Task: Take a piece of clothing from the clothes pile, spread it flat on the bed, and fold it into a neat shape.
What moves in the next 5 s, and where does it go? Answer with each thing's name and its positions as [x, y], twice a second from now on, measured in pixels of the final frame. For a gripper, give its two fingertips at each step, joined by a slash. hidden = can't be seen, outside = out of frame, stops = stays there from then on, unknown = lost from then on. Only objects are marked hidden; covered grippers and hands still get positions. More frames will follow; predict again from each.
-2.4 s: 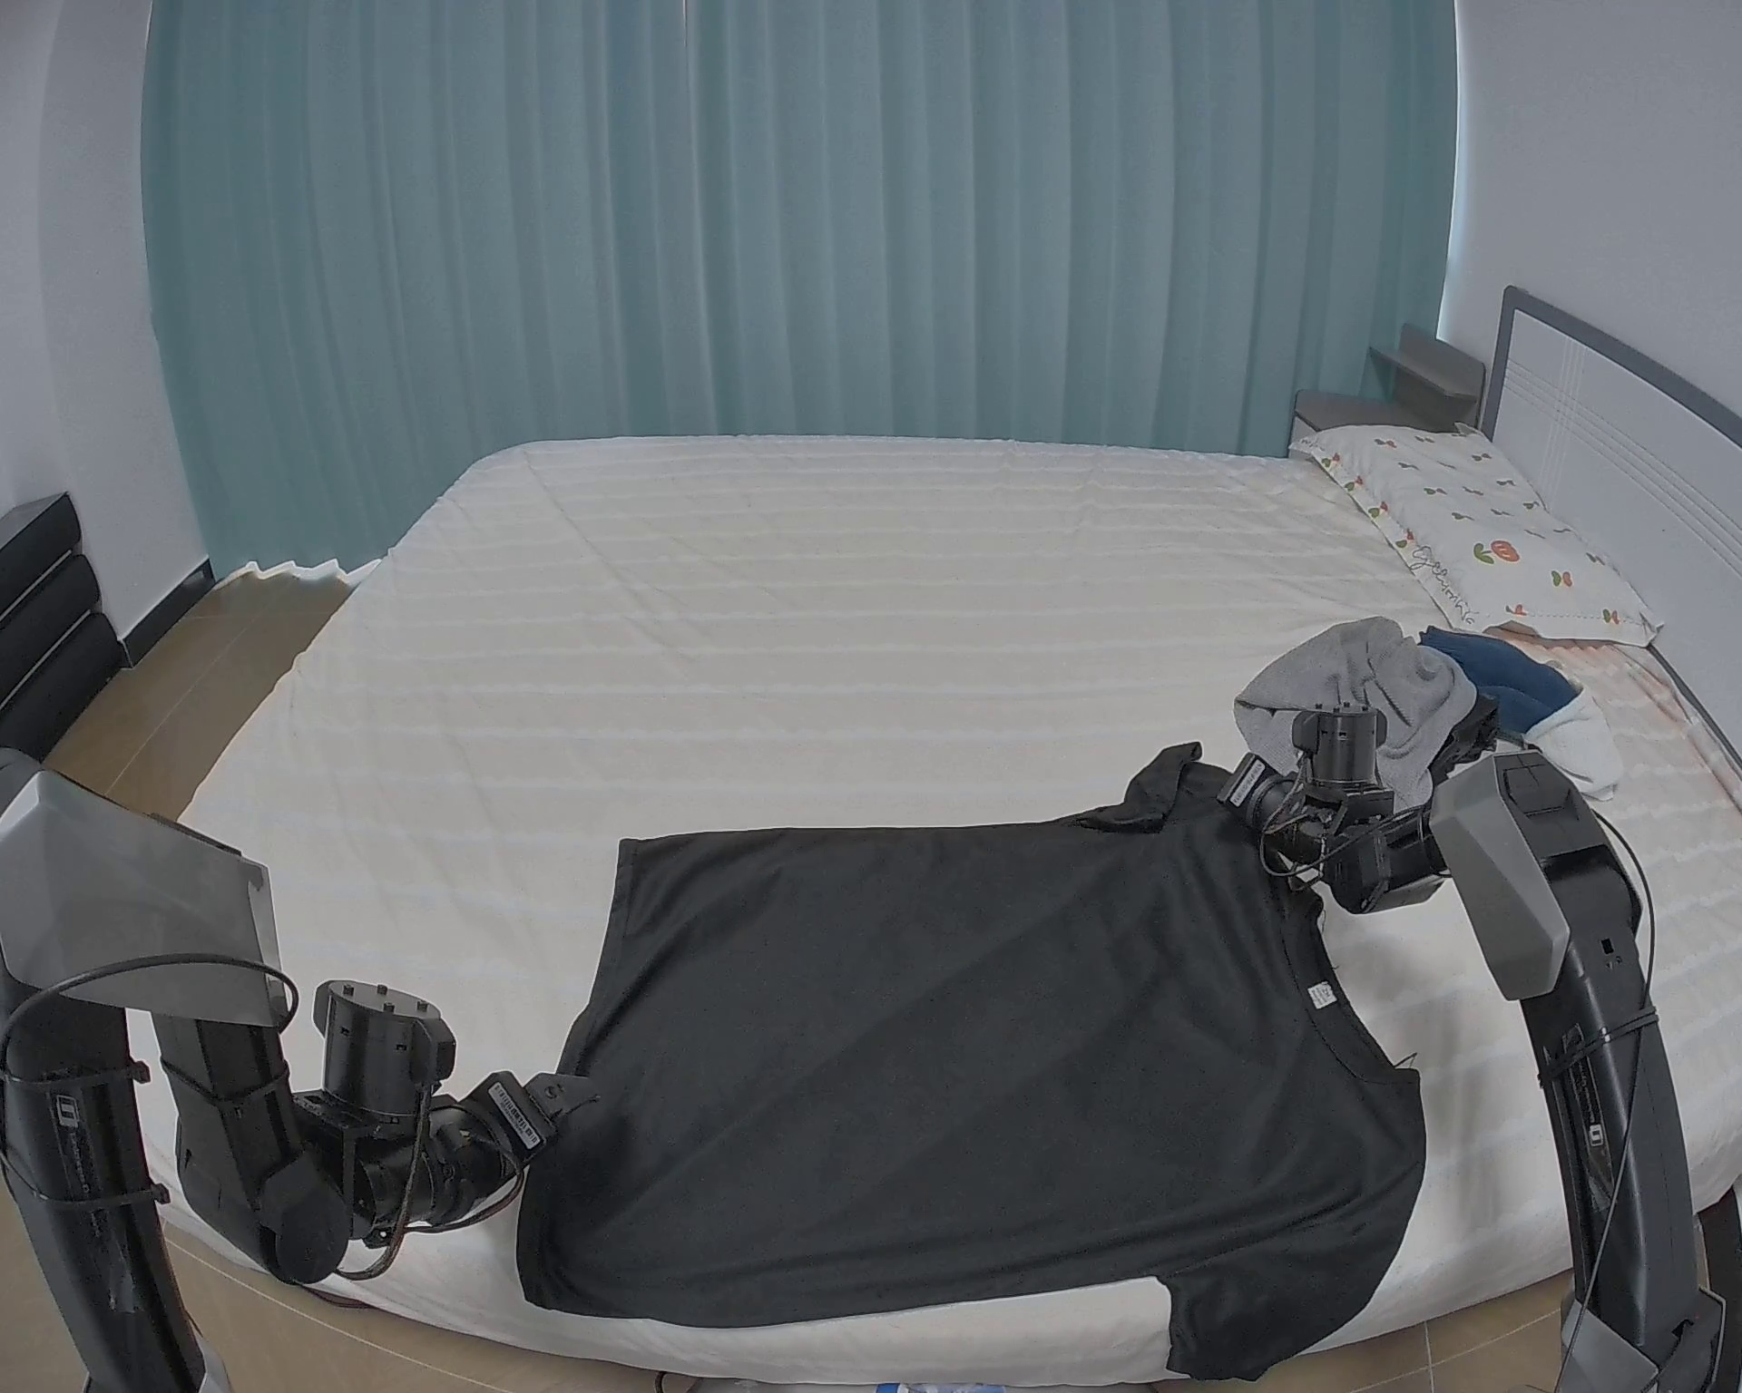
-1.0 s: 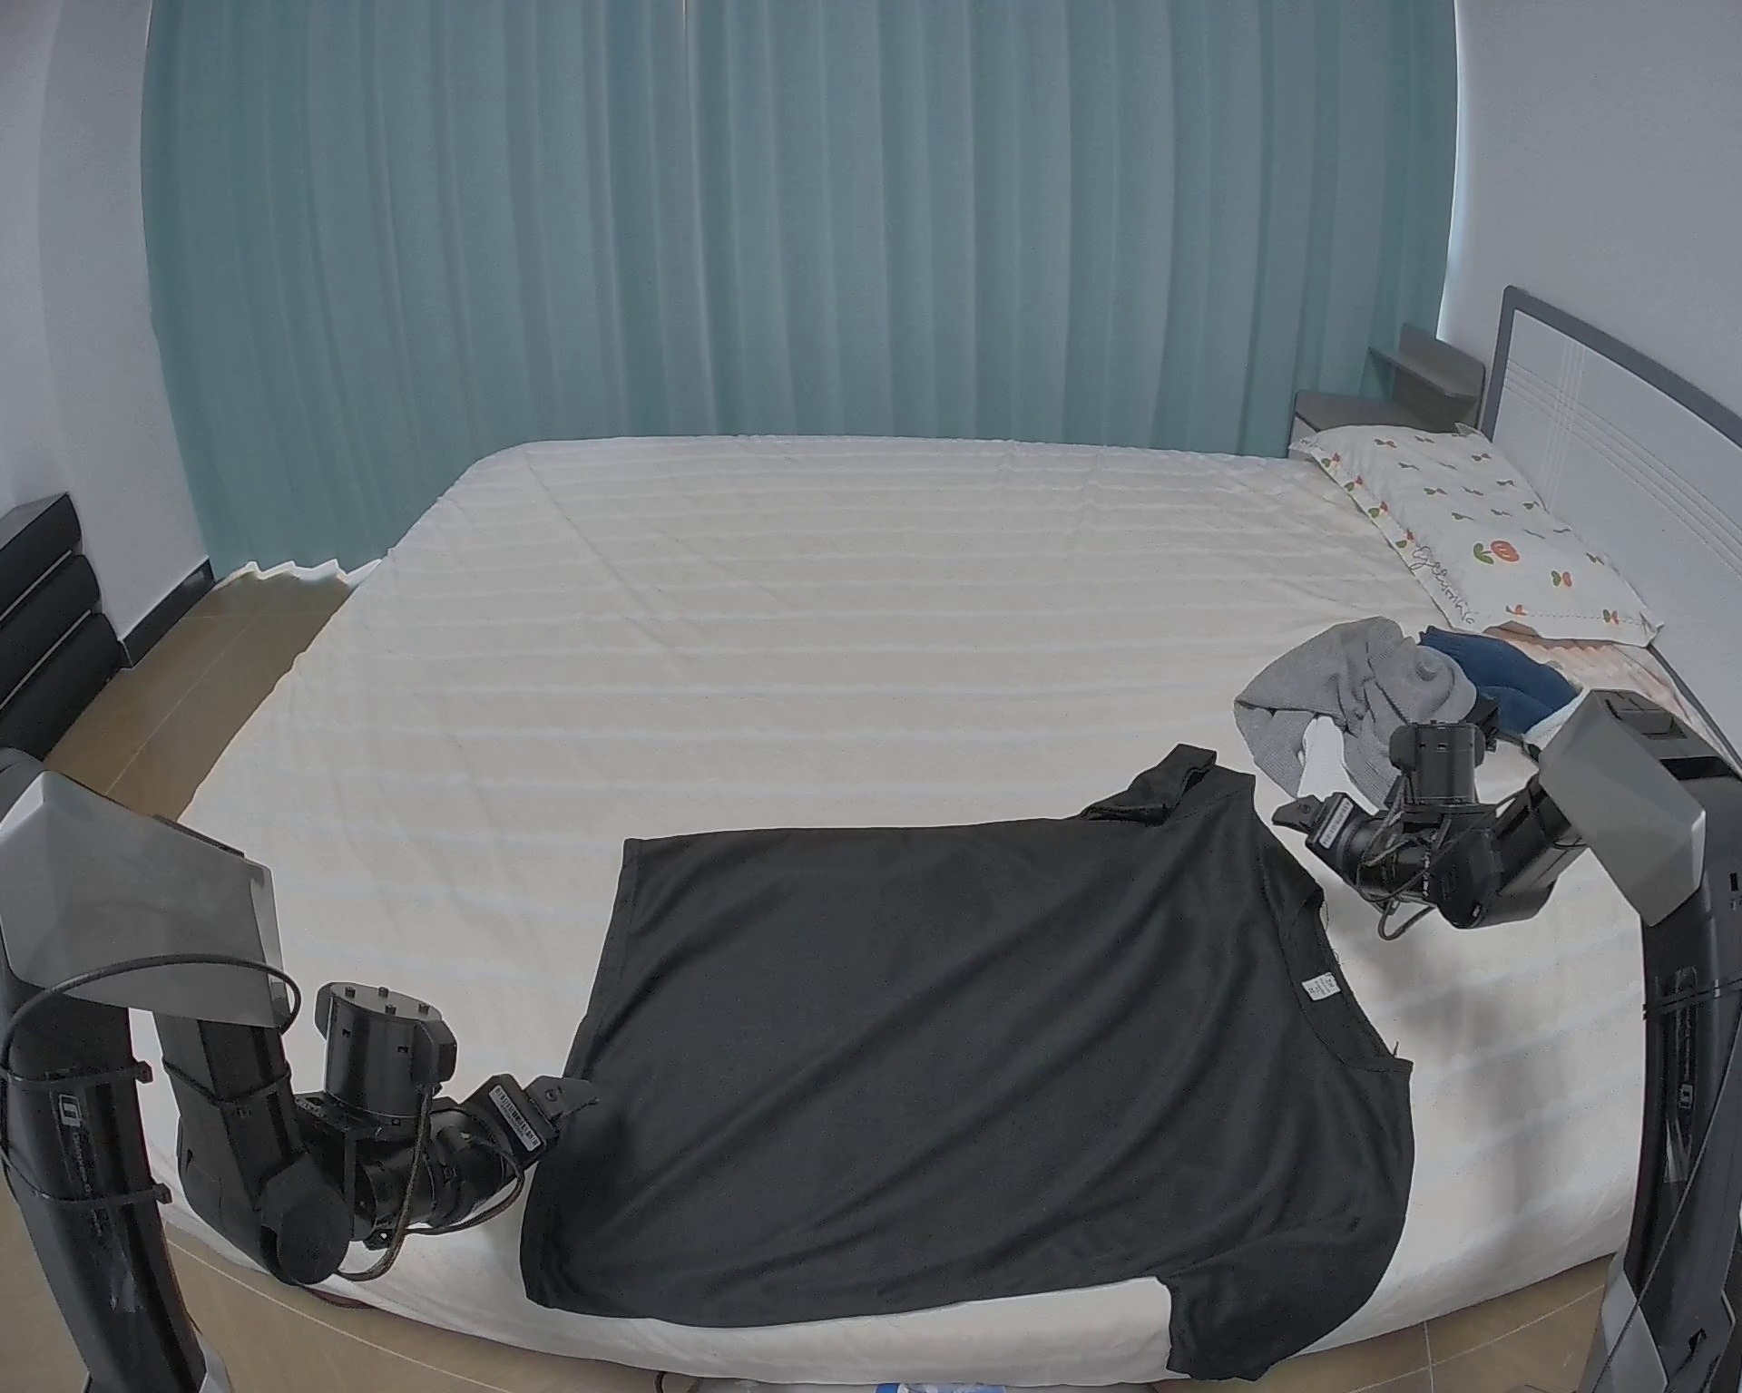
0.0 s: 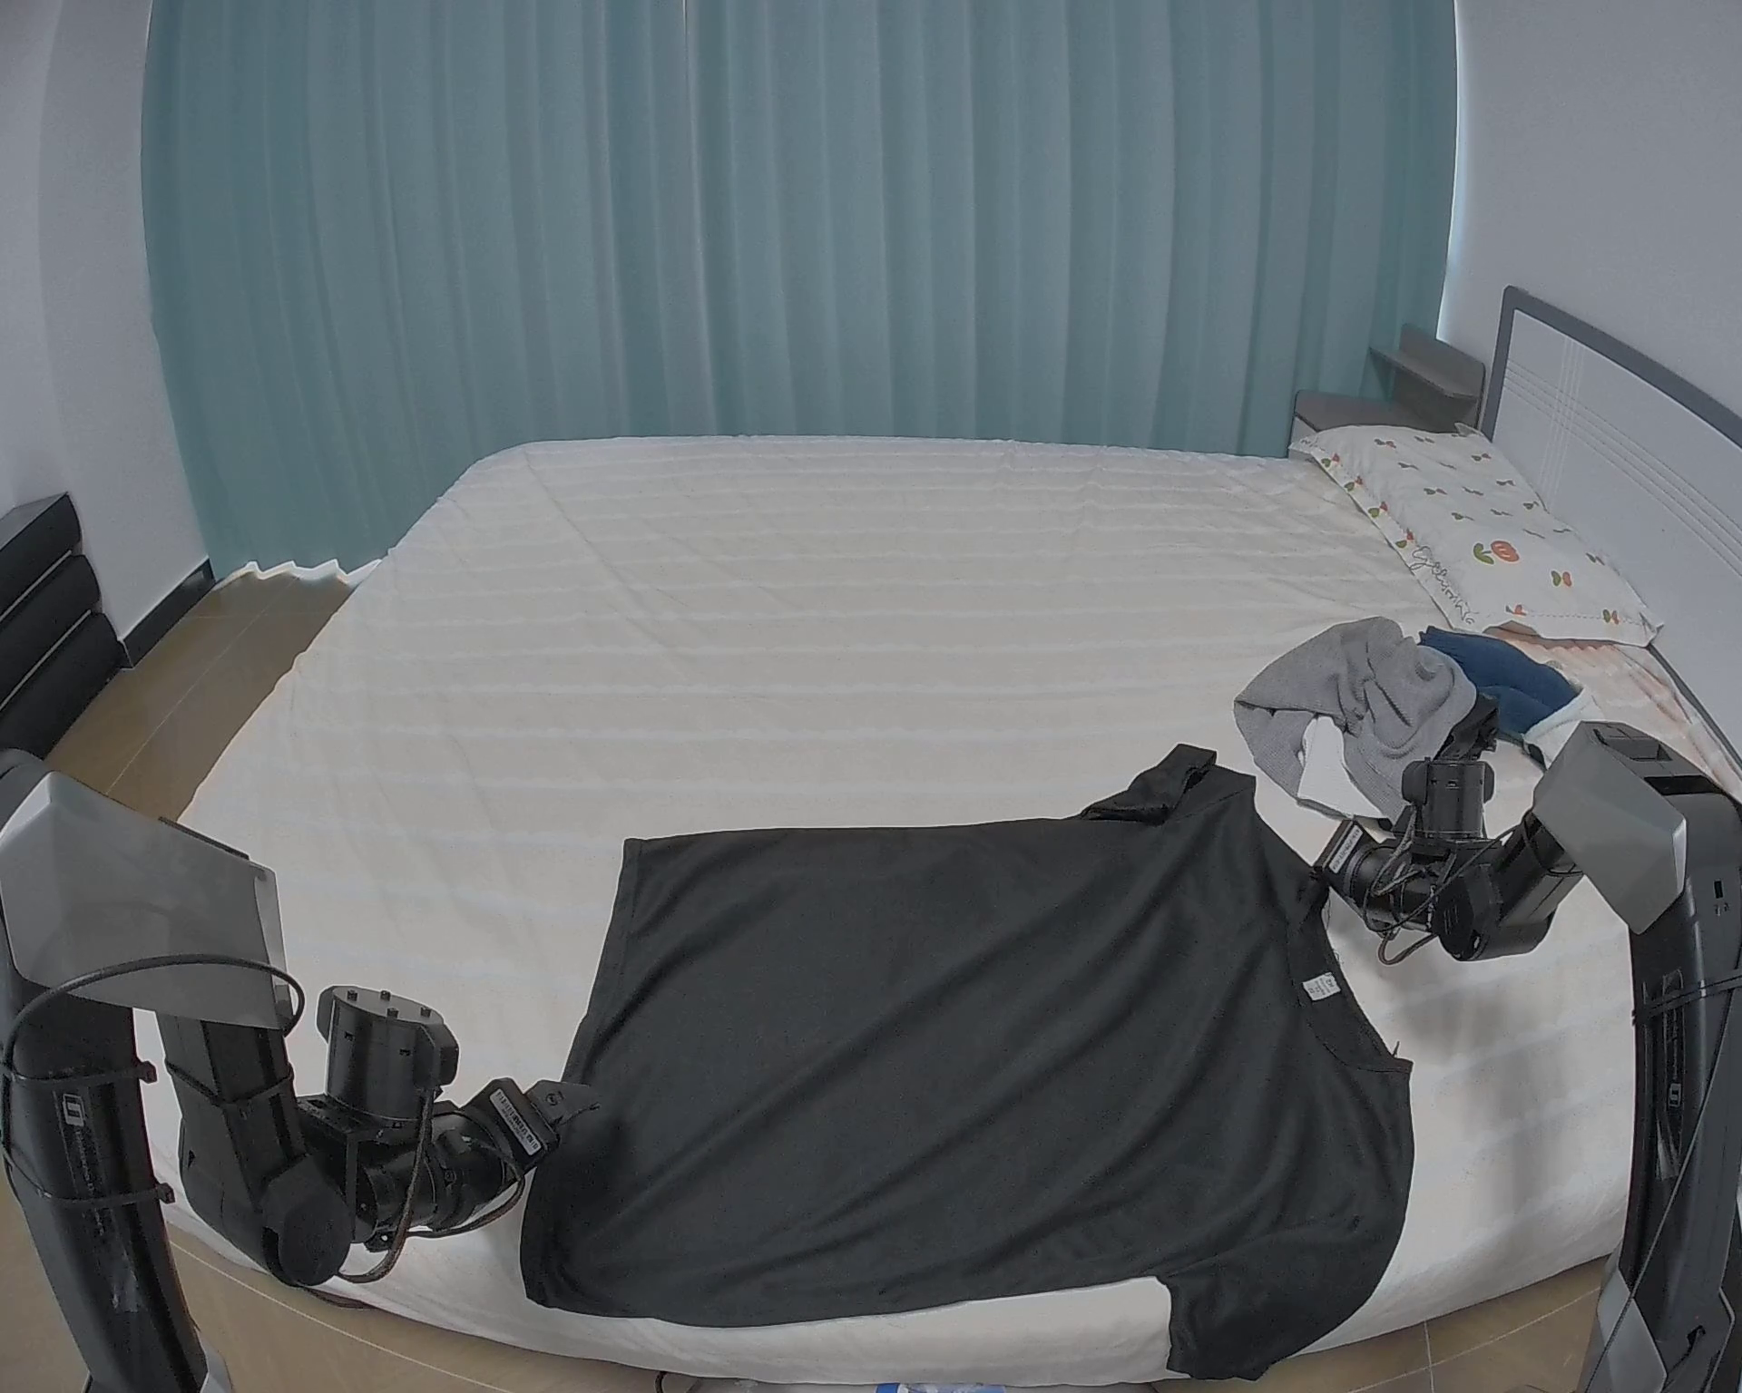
robot's left gripper: [505, 1166]/[591, 1096] [505, 1164]/[591, 1095] [506, 1154]/[591, 1084] [529, 1020]/[607, 944] [586, 856]/[664, 782] [607, 870]/[683, 804] [623, 875]/[684, 823] [613, 810]/[617, 806] [595, 802]/[599, 798] [576, 802]/[579, 798] [564, 800]/[567, 796]
robot's right gripper: [1325, 858]/[1328, 861] [1337, 811]/[1341, 815] [1313, 814]/[1366, 858] [1314, 817]/[1367, 893] [1297, 830]/[1339, 920] [1296, 860]/[1329, 955] stops

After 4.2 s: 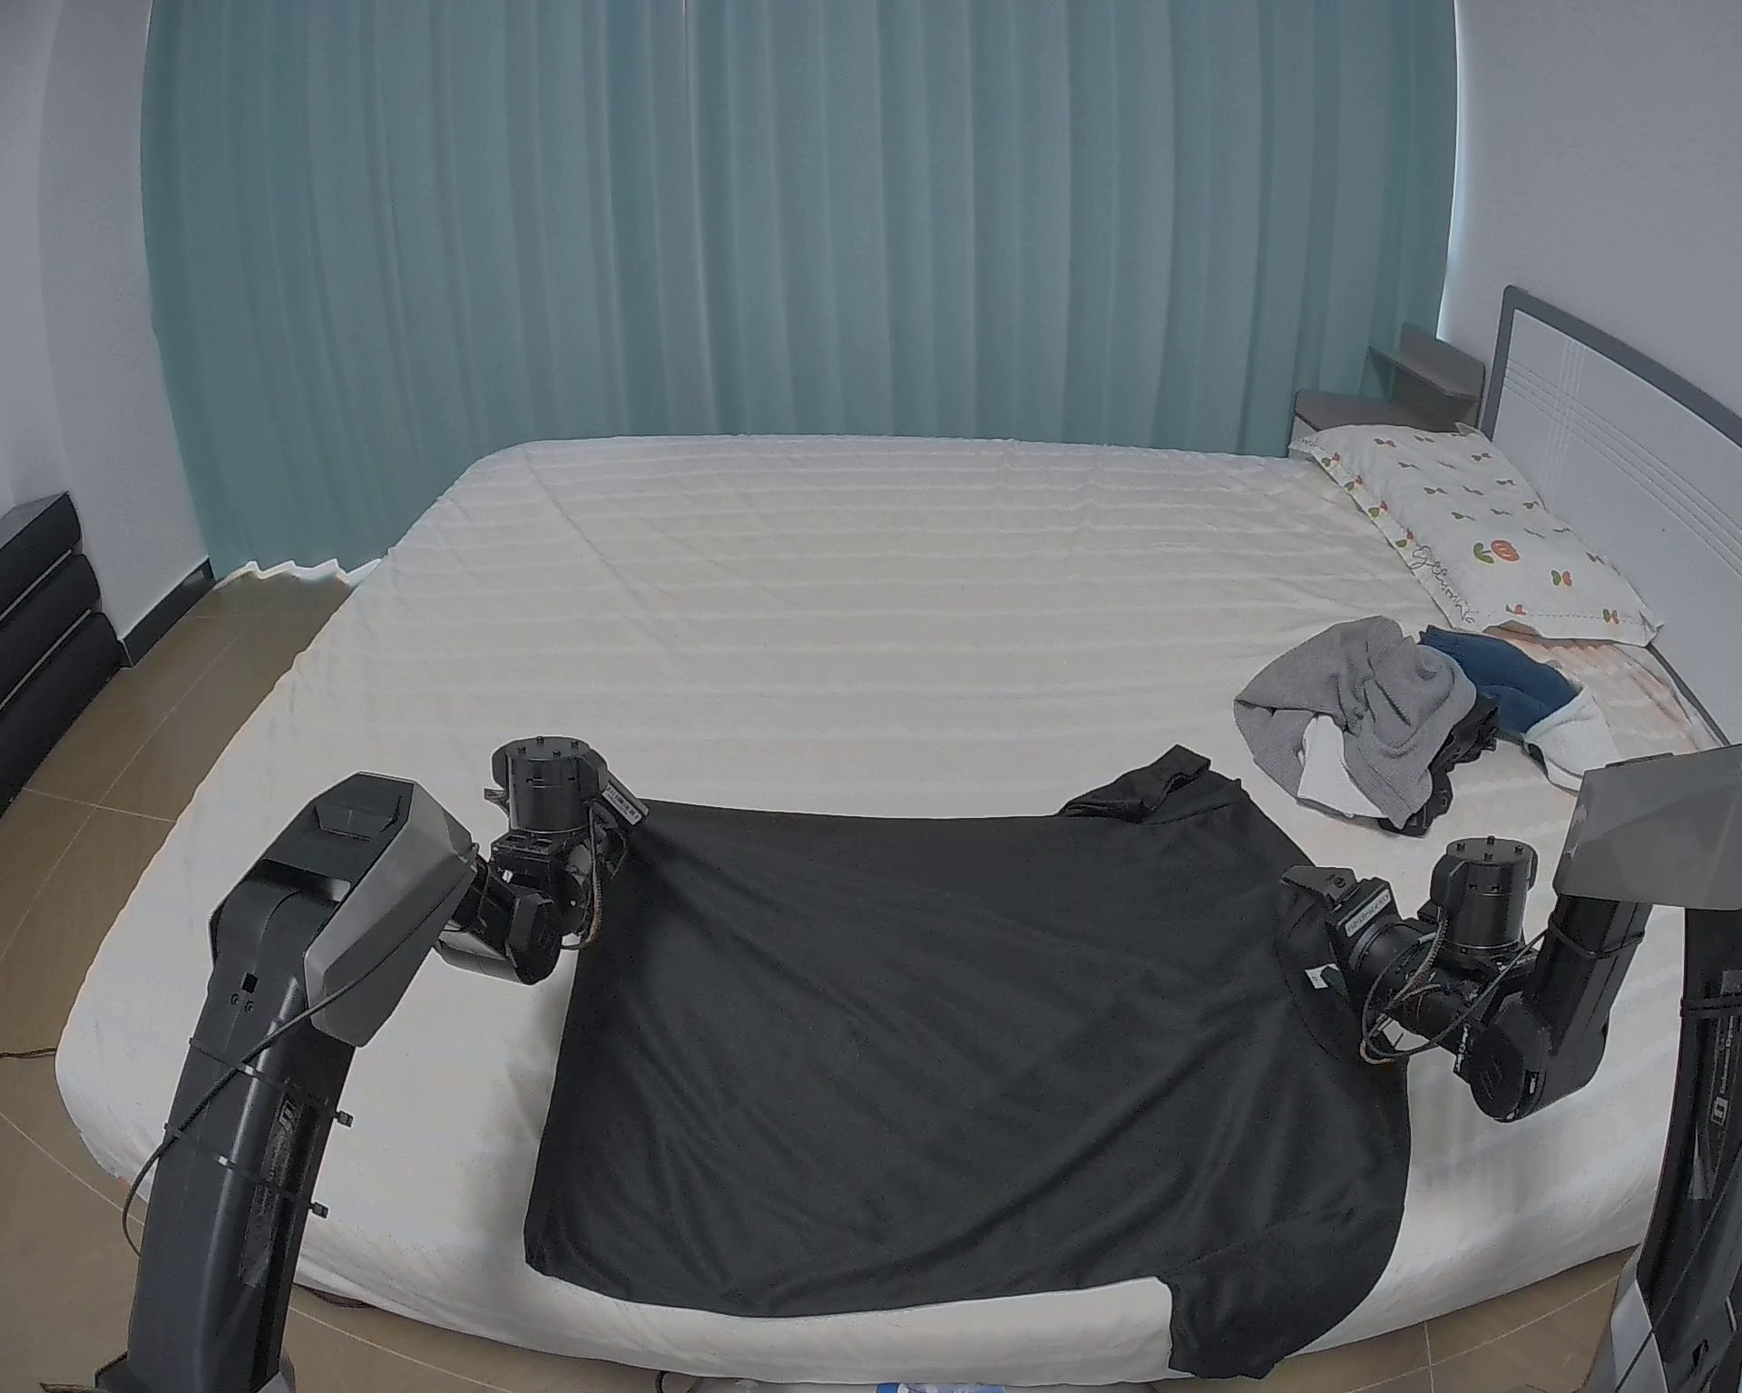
robot's left gripper: [593, 803]/[597, 799] [570, 801]/[574, 797] [564, 801]/[567, 797] [535, 852]/[594, 773] [501, 859]/[560, 768] [513, 955]/[572, 860] [534, 1010]/[591, 918] [536, 1029]/[593, 937] [537, 1031]/[594, 939] [537, 1032]/[595, 941] [522, 1031]/[586, 946]
robot's right gripper: [1295, 867]/[1328, 960] [1298, 865]/[1331, 959] [1298, 865]/[1331, 958] [1294, 861]/[1327, 955] [1246, 809]/[1289, 904] [1156, 685]/[1211, 775] [1109, 711]/[1164, 791] [1051, 754]/[1107, 829] [1061, 649]/[1116, 720] [1080, 686]/[1142, 753] [1128, 727]/[1193, 799]

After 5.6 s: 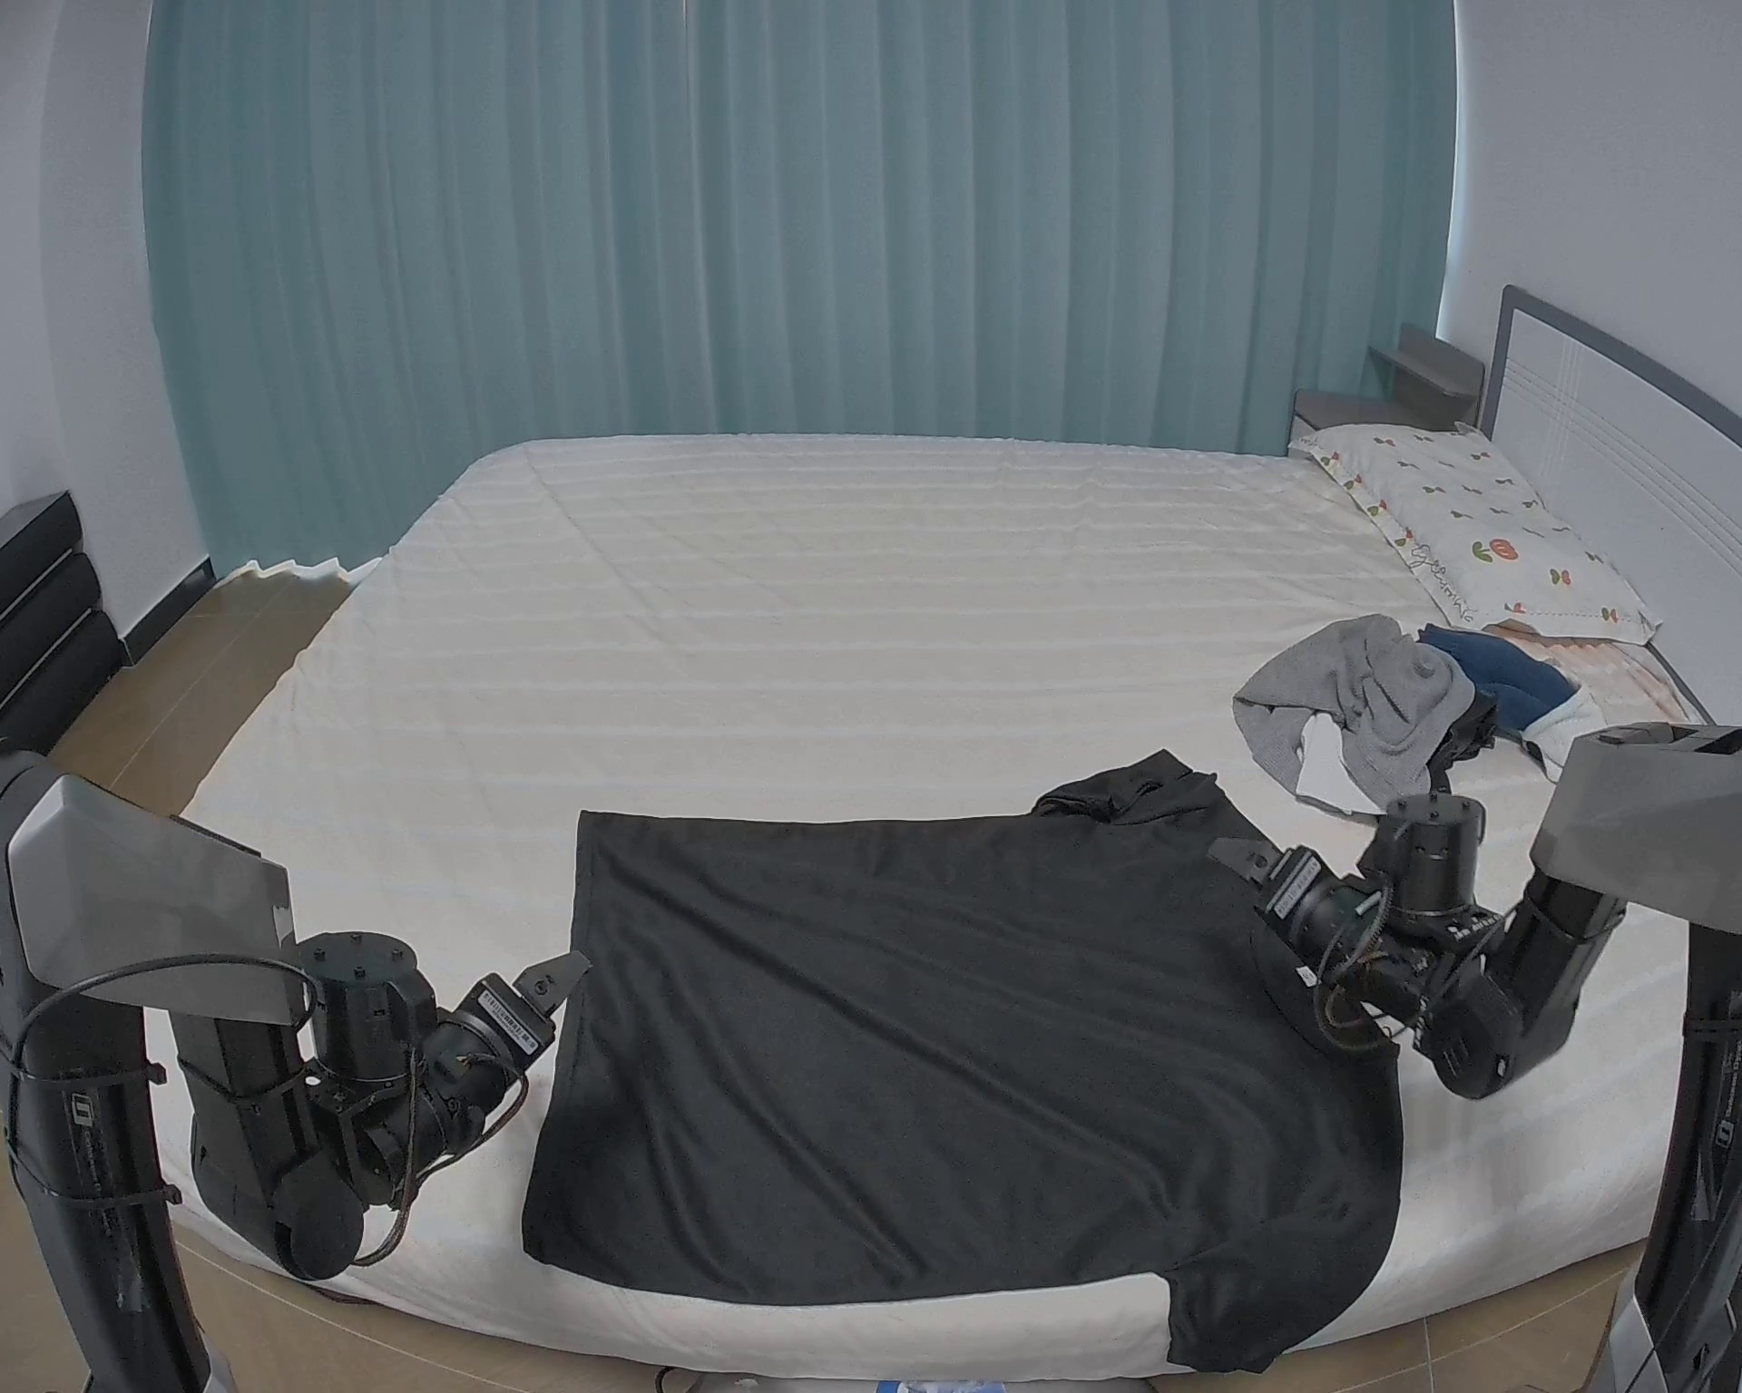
black T-shirt: [980, 1048] [974, 977] [973, 967] stops
robot's left gripper: [508, 1047]/[581, 968] [516, 1136]/[596, 1062] [542, 1137]/[629, 1073] [543, 1135]/[632, 1085] [541, 1158]/[547, 1155] [522, 1165]/[551, 1150] [518, 1159]/[606, 1120] [533, 1155]/[630, 1137] [558, 1149]/[592, 1142] [551, 1159]/[557, 1157] [553, 1146]/[558, 1143]
robot's right gripper: [1235, 854]/[1299, 927] [1328, 967]/[1380, 1047] [1331, 977]/[1384, 1056] [1327, 984]/[1381, 1063] [1327, 989]/[1381, 1067] [1327, 995]/[1382, 1072] [1327, 996]/[1381, 1073] [1325, 997]/[1380, 1074] [1326, 1002]/[1382, 1078] [1322, 1026]/[1392, 1082] [1344, 1031]/[1409, 1087]

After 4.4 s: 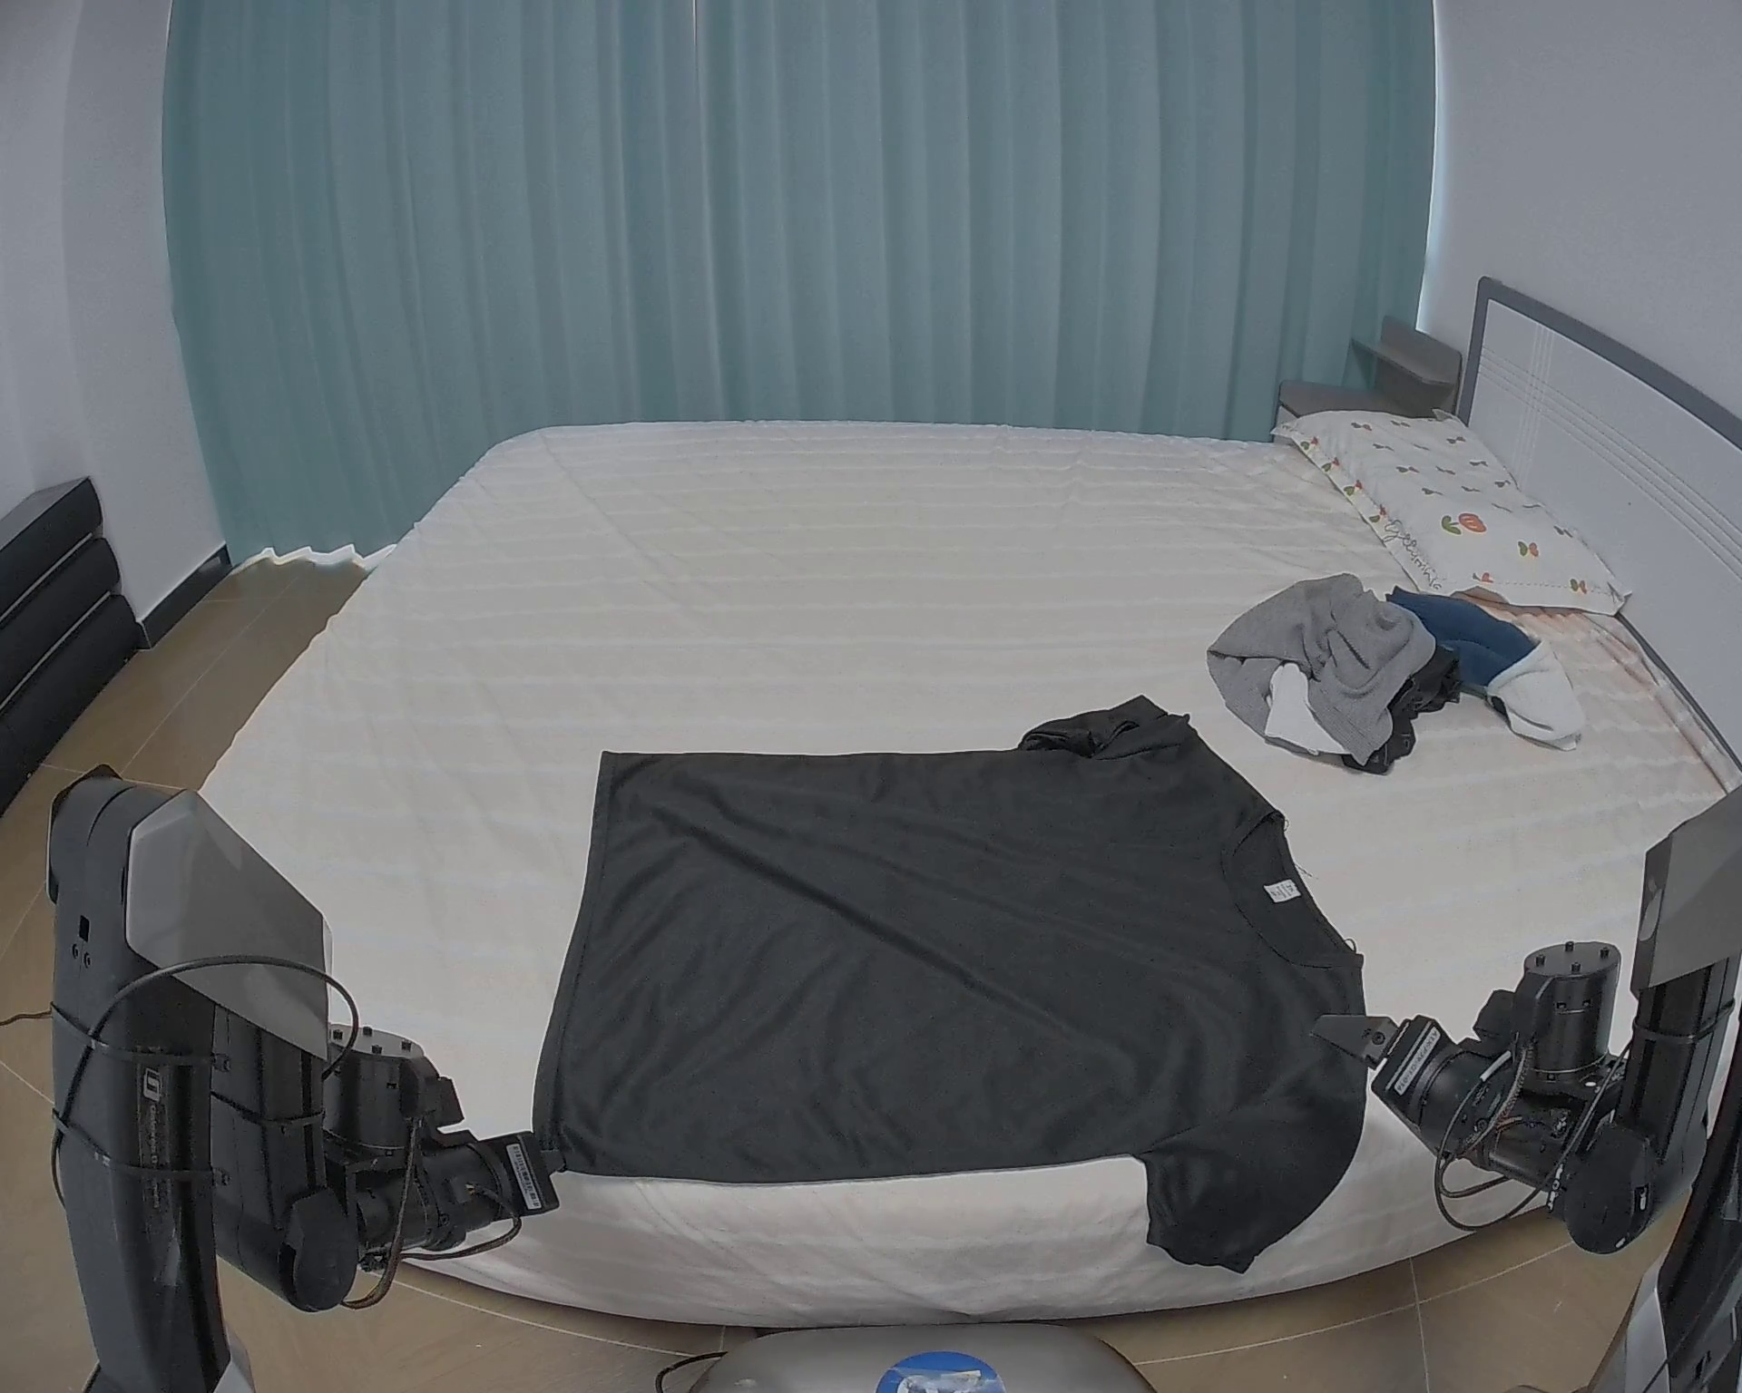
black T-shirt: [964, 960] [964, 960] [964, 960] [964, 958] [964, 958] [964, 958] [964, 958] [964, 958] [968, 960] [969, 979] [968, 1016]
robot's left gripper: [552, 1158]/[558, 1157] [552, 1148]/[558, 1145] [552, 1143]/[558, 1141] [552, 1144]/[558, 1141] [552, 1144]/[558, 1141] [552, 1144]/[558, 1141] [552, 1144]/[558, 1141] [550, 1142]/[555, 1139] [529, 1130]/[535, 1128] [507, 1172]/[513, 1171] [478, 1223]/[485, 1223]
robot's right gripper: [1324, 1018]/[1390, 1081] [1346, 1037]/[1412, 1092] [1335, 1018]/[1381, 1057] [1352, 980]/[1355, 983] [1327, 947]/[1384, 1001] [1317, 1046]/[1382, 1073] [1283, 1075]/[1350, 1097] [1338, 1109]/[1341, 1110] [1364, 1145]/[1368, 1147] [1365, 1188]/[1369, 1189] [1385, 1205]/[1389, 1205]

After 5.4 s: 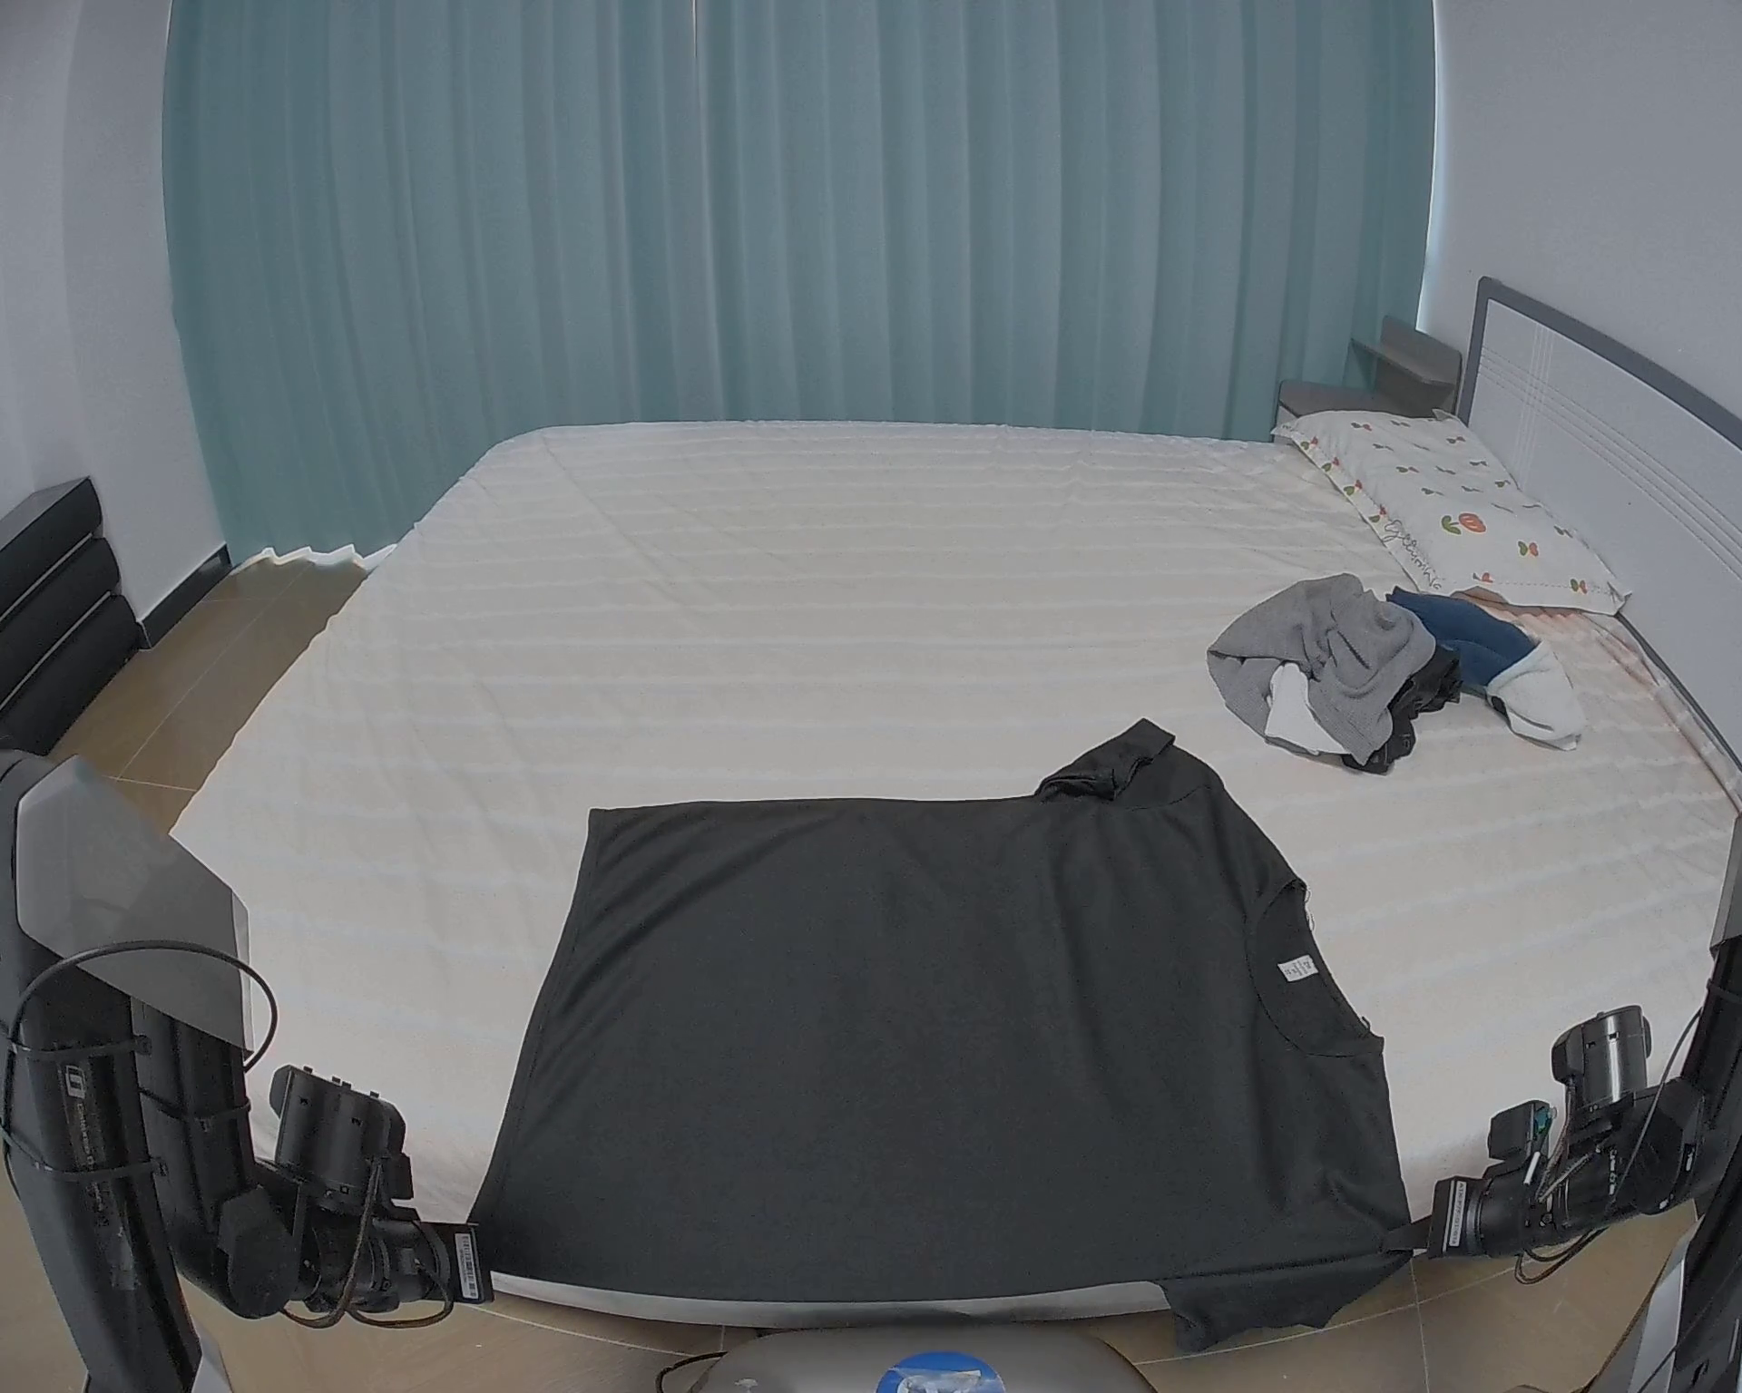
black T-shirt: [964, 1045] [965, 1025] [967, 1006] [968, 989] [966, 989] [967, 989] [969, 975] stops
robot's left gripper: [465, 1263]/[472, 1263] [452, 1282]/[459, 1283] [469, 1113]/[475, 1111] [472, 1031]/[478, 1027] [448, 1031]/[454, 1028] [477, 1017]/[484, 1014] [509, 999]/[515, 995] [490, 993]/[496, 990] [450, 1050]/[457, 1048] [484, 1008]/[490, 1005] [532, 967]/[537, 963]
robot's right gripper: [1394, 1234]/[1398, 1235] [1410, 1242]/[1414, 1242] [1423, 1109]/[1427, 1109] [1422, 1049]/[1426, 1050] [1415, 1079]/[1419, 1080] [1410, 1035]/[1414, 1036] [1385, 980]/[1389, 982] [1378, 963]/[1382, 965] [1406, 1004]/[1409, 1005] [1391, 983]/[1395, 985] [1347, 961]/[1351, 963]

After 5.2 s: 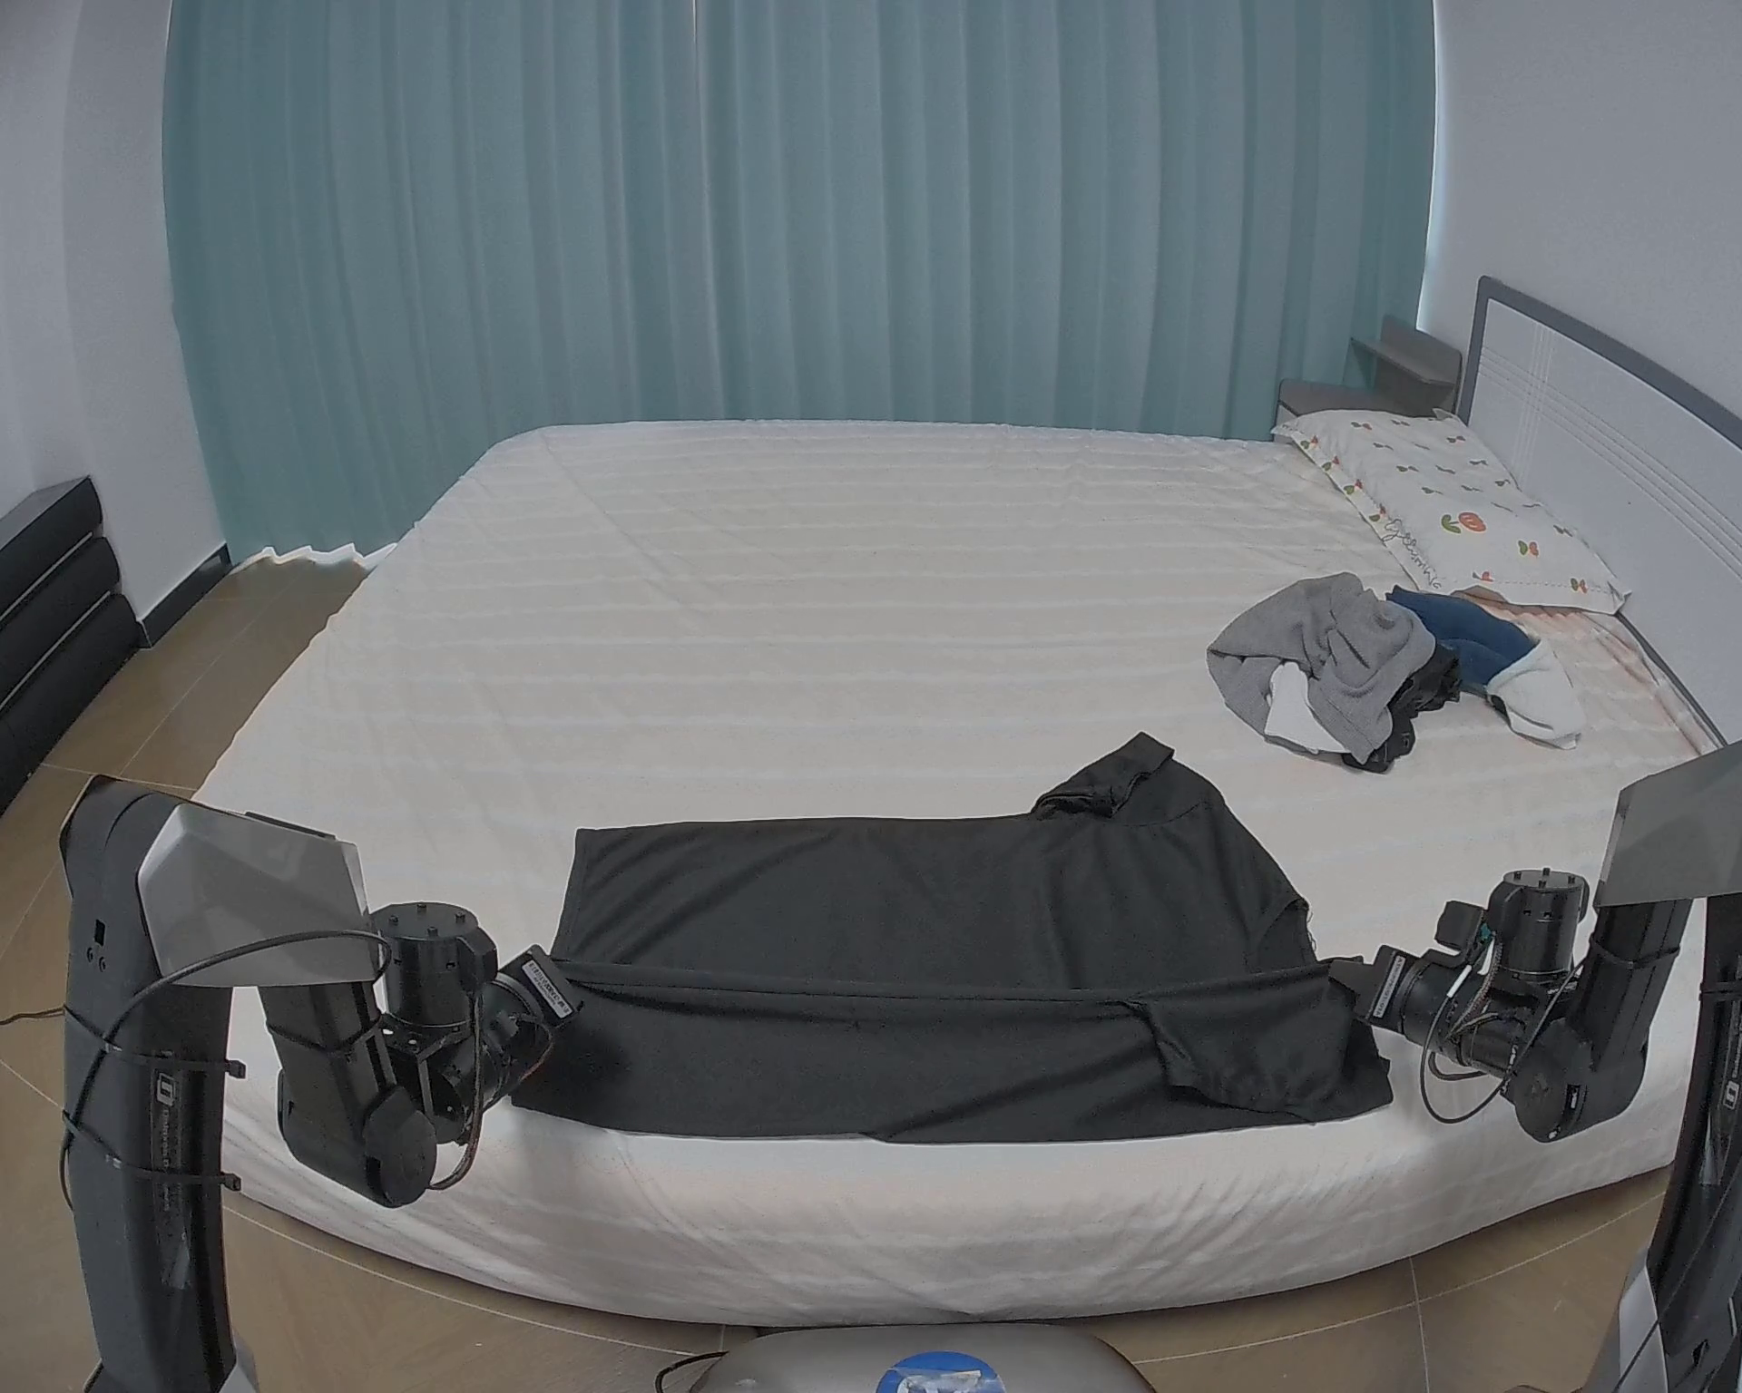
black T-shirt: [966, 971] [966, 971] [966, 974] [966, 985] [971, 1033] [972, 1049] stops
robot's left gripper: [541, 969]/[546, 966] [539, 970]/[562, 953] [490, 985]/[562, 914] [472, 983]/[539, 903] [480, 977]/[547, 898] [516, 1019]/[590, 948] [524, 1037]/[616, 993] [523, 1036]/[613, 993] [527, 1037]/[533, 1034] stops
robot's right gripper: [1341, 956]/[1344, 958] [1305, 965]/[1336, 979] [1321, 901]/[1368, 965] [1347, 865]/[1375, 950] [1337, 874]/[1366, 959] [1330, 881]/[1360, 966] [1323, 884]/[1354, 968] [1324, 884]/[1356, 968] [1321, 921]/[1370, 986] [1319, 971]/[1381, 1023] [1291, 1008]/[1353, 1055]

